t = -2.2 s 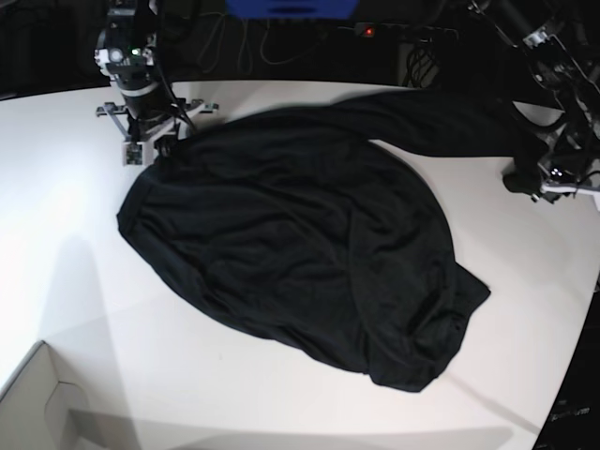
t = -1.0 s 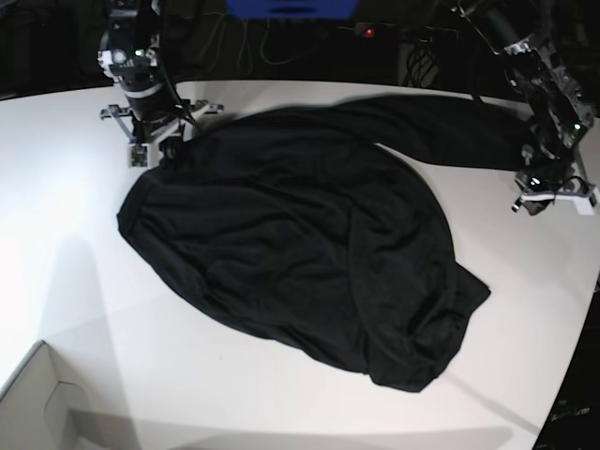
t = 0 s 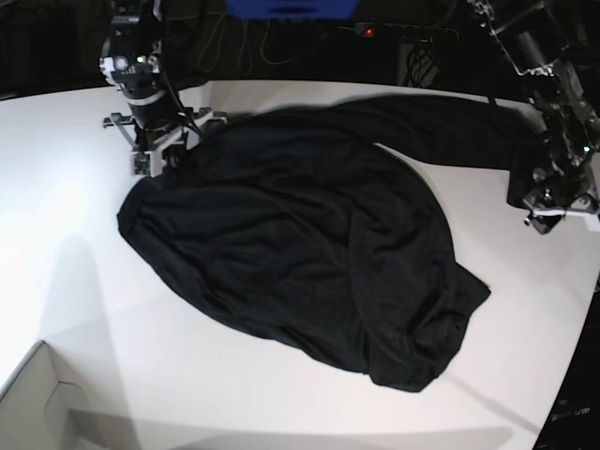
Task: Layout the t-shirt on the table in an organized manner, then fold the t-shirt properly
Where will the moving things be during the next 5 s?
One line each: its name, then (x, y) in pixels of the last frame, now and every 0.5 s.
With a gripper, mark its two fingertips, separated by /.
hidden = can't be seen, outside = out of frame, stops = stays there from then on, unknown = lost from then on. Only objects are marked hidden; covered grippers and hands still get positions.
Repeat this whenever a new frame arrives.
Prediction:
black long-sleeved t-shirt: (321, 231) (321, 231) (322, 231) (325, 232) (327, 233) (326, 235) (323, 238) (322, 237) (322, 237) (325, 236) (340, 230)
robot's left gripper: (558, 212)/(541, 228) (551, 197)/(534, 212) (558, 214)/(557, 214) outside outside outside (591, 174)/(585, 182) (542, 256)/(521, 274) (457, 260)/(438, 269) (465, 266)/(464, 267) (522, 179)/(521, 179)
robot's right gripper: (177, 161)/(175, 161) (177, 162)/(175, 162) (176, 168)/(174, 168) (177, 173)/(175, 173) (177, 178)/(174, 178) (143, 184)/(141, 184) (144, 171)/(142, 171) (155, 164)/(133, 162) (154, 162)/(131, 160) (154, 166)/(131, 164) (154, 172)/(131, 169)

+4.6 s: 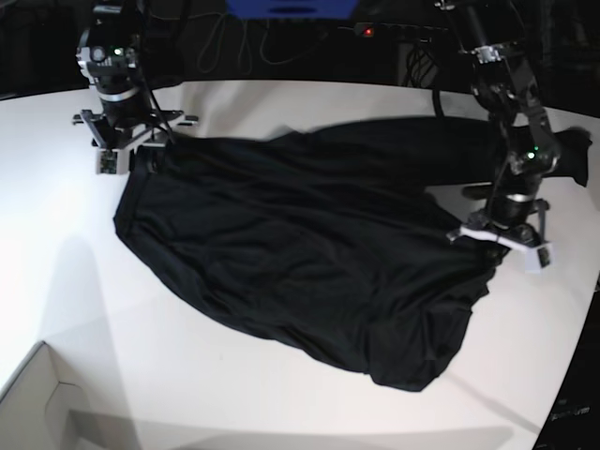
black long-sleeved t-shirt: (325, 236) (344, 229) (344, 229) (348, 227) (358, 222) (368, 217) (369, 217) (369, 217) (369, 217) (348, 217) (337, 218)
robot's left gripper: (482, 265)/(481, 265) (516, 162)/(515, 162) (535, 174)/(515, 189) (520, 208)/(501, 224) (547, 233)/(545, 234) (598, 172)/(597, 173) (589, 149)/(584, 158) outside/(592, 232) (587, 247)/(573, 264) (582, 222)/(568, 238) (562, 228)/(548, 244)
robot's right gripper: (155, 167)/(132, 165) (154, 172)/(131, 170) (168, 171)/(145, 170) (168, 170)/(145, 169) (167, 169)/(144, 168) (168, 169)/(145, 168) (180, 161)/(154, 160) (207, 154)/(167, 153) (223, 140)/(188, 137) (148, 178)/(145, 177) (107, 205)/(104, 205)

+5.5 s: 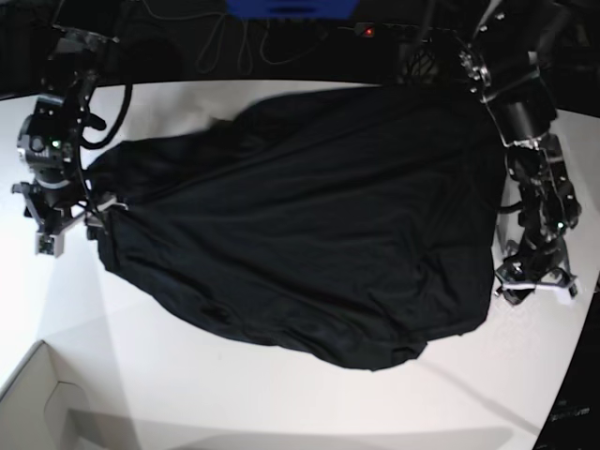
black long-sleeved t-shirt: (330, 219) (330, 219) (331, 221) (335, 222) (336, 222) (336, 221) (334, 225) (330, 233) (324, 244) (319, 251) (317, 248)
robot's left gripper: (524, 286)/(509, 300) (488, 298)/(469, 308) (494, 338)/(493, 339) (522, 366)/(521, 367) (516, 334)/(514, 334) (513, 320)/(512, 320) (525, 324)/(524, 324) (543, 350)/(542, 351) (515, 357)/(514, 357) (507, 343)/(489, 358) (536, 300)/(512, 320)
robot's right gripper: (92, 233)/(61, 227) (94, 221)/(62, 216) (118, 265)/(85, 263) (149, 310)/(118, 308) (198, 310)/(165, 316) (179, 305)/(148, 307) (154, 306)/(152, 306) (111, 346)/(109, 346) (106, 363)/(104, 363) (110, 359)/(99, 356) (102, 337)/(72, 334)

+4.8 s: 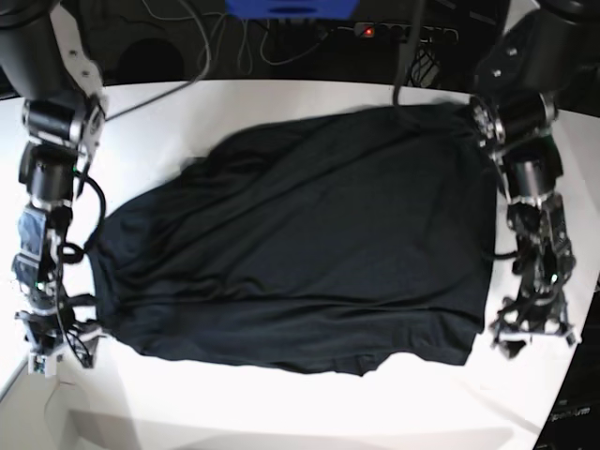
black long-sleeved t-shirt: (317, 248) (317, 248) (316, 248) (315, 248) (316, 246) (319, 242) (320, 241) (320, 241) (319, 240) (318, 236) (317, 233)
robot's left gripper: (528, 338)/(504, 358) (527, 235)/(501, 251) (512, 152)/(486, 166) (488, 136)/(477, 142) (495, 160)/(494, 161) (537, 187)/(535, 188) (534, 188)/(532, 189) (530, 180)/(529, 181) (530, 180)/(529, 180) (531, 182)/(530, 182) (540, 178)/(539, 179)
robot's right gripper: (92, 364)/(65, 357) (120, 280)/(86, 277) (145, 195)/(112, 190) (147, 187)/(113, 182) (156, 179)/(122, 175) (208, 164)/(172, 165) (232, 162)/(195, 163) (263, 161)/(226, 166) (250, 171)/(239, 172) (203, 150)/(202, 150) (168, 145)/(167, 145)

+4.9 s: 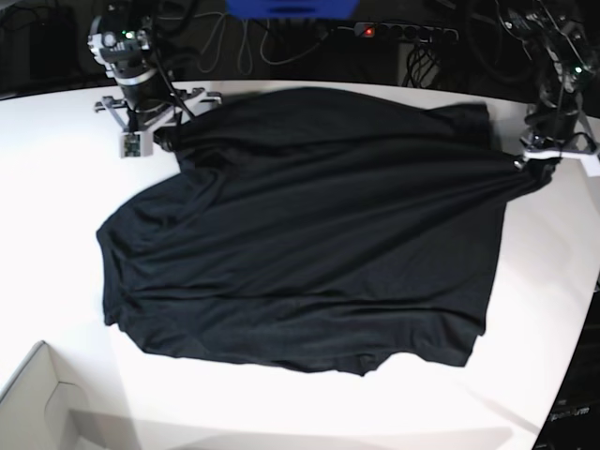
black long-sleeved t-shirt: (317, 233) (317, 231) (316, 231) (316, 231) (316, 231) (312, 229) (309, 227) (309, 227) (307, 226) (306, 226) (301, 228)
robot's left gripper: (538, 178)/(537, 179) (530, 169)/(529, 170) (529, 162)/(523, 170) (531, 159)/(521, 172) (530, 160)/(520, 172) (531, 164)/(521, 177) (526, 173)/(516, 186) (530, 177)/(520, 190) (516, 171)/(507, 184) (511, 194)/(503, 208) (499, 220)/(490, 233)
robot's right gripper: (173, 146)/(172, 146) (172, 137)/(172, 137) (202, 132)/(172, 136) (240, 176)/(207, 182) (226, 173)/(216, 175) (168, 187)/(167, 187) (148, 169)/(147, 169) (153, 180)/(122, 181) (139, 207)/(114, 205) (111, 216)/(110, 215) (79, 251)/(78, 251)

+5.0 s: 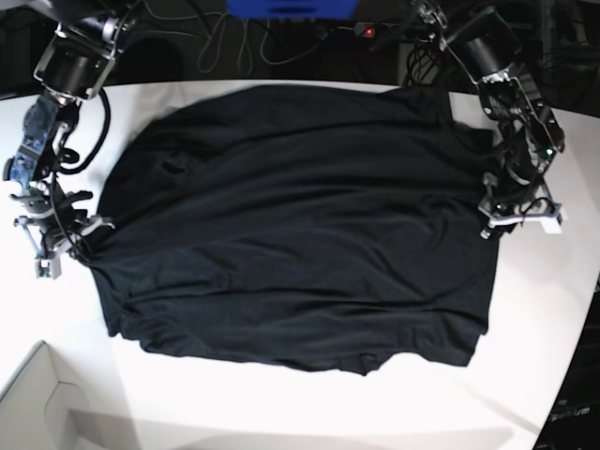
robot's left gripper: (499, 220)/(490, 233) (520, 242)/(511, 255) (480, 173)/(469, 185) (467, 213)/(454, 223) (488, 262)/(474, 272) (460, 154)/(442, 168) (443, 165)/(436, 169) (495, 153)/(494, 154) (513, 156)/(512, 156) (504, 159)/(503, 160) (507, 175)/(506, 175)
robot's right gripper: (79, 251)/(78, 251) (83, 253)/(62, 254) (98, 234)/(71, 231) (121, 213)/(92, 213) (119, 212)/(90, 212) (114, 209)/(80, 209) (121, 204)/(87, 202) (128, 187)/(94, 186) (158, 173)/(123, 173) (178, 161)/(144, 163) (178, 160)/(144, 162)

